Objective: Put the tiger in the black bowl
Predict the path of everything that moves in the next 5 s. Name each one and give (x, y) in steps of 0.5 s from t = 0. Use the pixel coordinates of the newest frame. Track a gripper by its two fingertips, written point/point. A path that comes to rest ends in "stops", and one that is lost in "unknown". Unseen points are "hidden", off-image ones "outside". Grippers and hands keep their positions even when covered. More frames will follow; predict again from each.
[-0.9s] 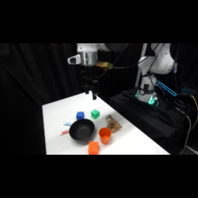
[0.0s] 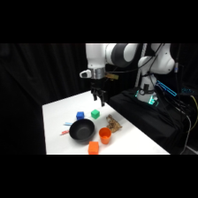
plush tiger toy: (114, 124) (114, 124) (114, 124) (114, 124) (114, 124) (112, 121) (110, 116) (108, 112) (98, 108) (86, 116) (78, 124)
black robot gripper: (96, 100)/(103, 106) (101, 105)/(109, 112) (105, 110)/(112, 116) (107, 114)/(113, 118) (109, 117)/(114, 121) (109, 115)/(113, 117) (108, 109)/(111, 112) (107, 104)/(109, 106) (98, 100)/(100, 103) (87, 109)/(89, 111) (80, 117)/(82, 120)

